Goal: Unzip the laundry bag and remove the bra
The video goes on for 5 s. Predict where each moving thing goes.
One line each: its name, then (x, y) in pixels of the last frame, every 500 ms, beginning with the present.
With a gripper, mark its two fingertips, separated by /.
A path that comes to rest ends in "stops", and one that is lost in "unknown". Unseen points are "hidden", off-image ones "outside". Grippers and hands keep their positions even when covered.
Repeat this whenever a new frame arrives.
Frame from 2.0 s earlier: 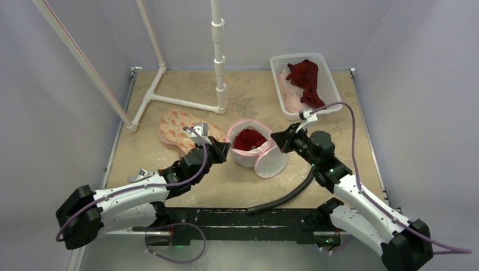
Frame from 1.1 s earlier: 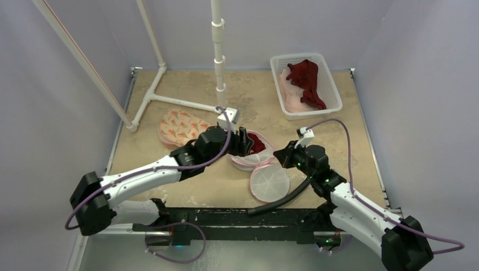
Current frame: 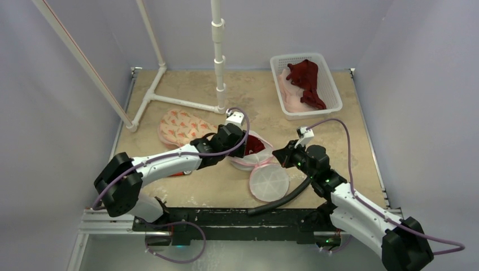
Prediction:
white mesh laundry bag with pink trim: (258, 165) (258, 165) (258, 165) (258, 165) (258, 165) (258, 165) (259, 169) (260, 172) stops
dark red bra: (249, 145) (250, 145) (250, 145) (250, 145) (251, 145) (251, 145) (251, 145) (250, 139) (249, 133) (248, 122) (259, 135)
robot's left gripper: (231, 143)/(244, 147) (234, 142)/(247, 146) (235, 142)/(246, 145) (241, 143)/(250, 147) (235, 142)/(246, 145) (243, 147)/(244, 147) (246, 149)/(246, 150) (246, 144)/(246, 144) (238, 126)/(239, 127) (235, 113)/(236, 114) (252, 128)/(253, 129)
robot's right gripper: (273, 151)/(273, 151) (273, 151)/(273, 151) (273, 151)/(273, 151) (273, 151)/(273, 151) (273, 151)/(273, 151) (269, 153)/(276, 151) (265, 139)/(276, 137) (273, 137)/(285, 135) (280, 138)/(293, 135) (271, 144)/(281, 134) (269, 138)/(278, 125)

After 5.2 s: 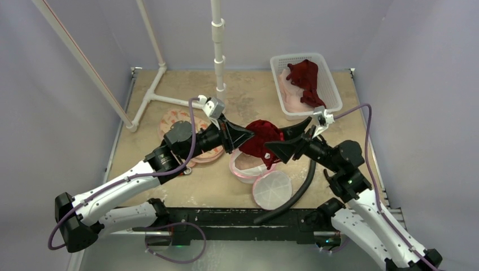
dark red bra: (263, 140) (264, 141) (265, 139) (277, 111) (293, 85) (305, 80) stops
robot's left gripper: (254, 131)/(254, 132) (254, 130)/(254, 131) (244, 124)/(253, 131) (206, 124)/(219, 125) (200, 145)/(211, 142) (203, 149)/(214, 146) (205, 151)/(216, 148) (206, 152)/(217, 150) (207, 153)/(219, 151) (206, 152)/(218, 150) (221, 141)/(235, 143)
robot's right gripper: (265, 142)/(272, 130) (266, 138)/(266, 137) (268, 134)/(268, 133) (284, 98)/(284, 98) (302, 83)/(302, 83) (311, 81)/(312, 81) (306, 76)/(306, 76) (302, 70)/(309, 74) (305, 66)/(316, 72) (311, 42)/(325, 50) (269, 104)/(279, 105)

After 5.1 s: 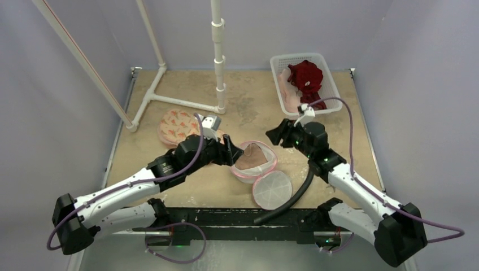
robot's left gripper: (230, 147)/(243, 151) (234, 156)/(249, 159) (227, 159)/(237, 160) (236, 164)/(237, 164) (238, 164)/(239, 164) (239, 164)/(239, 164) (238, 166)/(238, 166) stops
robot's right gripper: (267, 132)/(277, 132) (269, 142)/(279, 141) (250, 154)/(258, 150) (250, 153)/(263, 150) (250, 157)/(263, 154) (249, 157)/(253, 156) (251, 152)/(252, 152) (249, 154)/(260, 151) (248, 151)/(262, 149) (247, 154)/(254, 151) (247, 155)/(252, 154)

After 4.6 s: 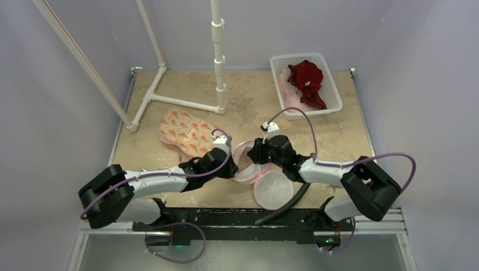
white mesh laundry bag with pink trim: (262, 174) (262, 175) (260, 175) (258, 175) (255, 177) (255, 178) (255, 178) (253, 178) stops
beige-pink bra: (250, 158) (249, 159) (248, 159) (246, 160) (245, 160) (245, 160) (248, 151) (249, 145) (251, 140) (254, 143) (256, 156)
robot's left gripper: (237, 168)/(238, 168) (237, 168)/(238, 168) (236, 166)/(237, 166) (230, 163)/(230, 163) (224, 155)/(225, 155) (232, 152)/(232, 152) (238, 144)/(239, 144) (225, 143)/(234, 143) (212, 128)/(227, 128) (213, 117)/(228, 127) (227, 117)/(236, 143)
robot's right gripper: (248, 153)/(252, 151) (248, 156)/(252, 155) (248, 153)/(248, 153) (249, 157)/(249, 157) (250, 159)/(250, 159) (247, 164)/(247, 164) (248, 152)/(248, 152) (252, 140)/(252, 140) (256, 131)/(256, 131) (259, 134)/(259, 134) (265, 152)/(265, 152)

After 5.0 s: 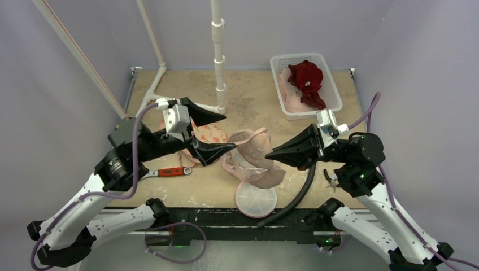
beige-pink bra: (257, 156) (256, 162) (244, 157) (235, 152) (236, 151) (237, 149) (238, 148) (240, 147) (244, 136) (255, 115) (273, 85)
robot's left gripper: (228, 117)/(237, 143) (249, 135)/(250, 153) (248, 142)/(248, 144) (217, 130)/(217, 131) (216, 132)/(216, 134) (229, 124)/(229, 126) (230, 122)/(230, 124) (232, 121)/(232, 122) (232, 111)/(235, 118) (194, 106)/(211, 126) (178, 115)/(197, 127)
robot's right gripper: (265, 153)/(265, 153) (268, 159)/(268, 159) (266, 159)/(265, 139) (266, 155)/(269, 129) (263, 162)/(257, 136) (255, 157)/(251, 133) (249, 159)/(244, 139) (245, 149)/(243, 134) (244, 135)/(244, 135) (263, 92)/(263, 92) (279, 64)/(279, 64)

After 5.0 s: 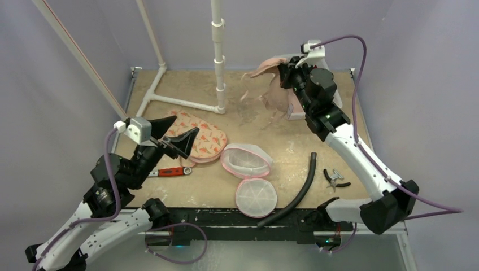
beige-pink bra: (272, 84) (297, 70) (296, 59) (294, 68) (293, 78) (296, 88) (300, 90) stops
robot's left gripper: (179, 115)/(199, 127) (192, 124)/(211, 132) (195, 125)/(214, 132) (202, 128)/(220, 135) (204, 128)/(221, 136) (208, 130)/(225, 138) (210, 131)/(227, 139) (211, 132)/(228, 139) (213, 133)/(229, 140) (217, 136)/(233, 144) (222, 139)/(237, 146)
robot's right gripper: (281, 63)/(281, 63) (300, 48)/(300, 48) (299, 40)/(299, 40) (298, 68)/(298, 68) (295, 55)/(295, 55) (304, 78)/(304, 78) (308, 72)/(319, 80) (316, 59)/(329, 66) (284, 72)/(299, 72) (288, 75)/(302, 72) (288, 80)/(299, 77)

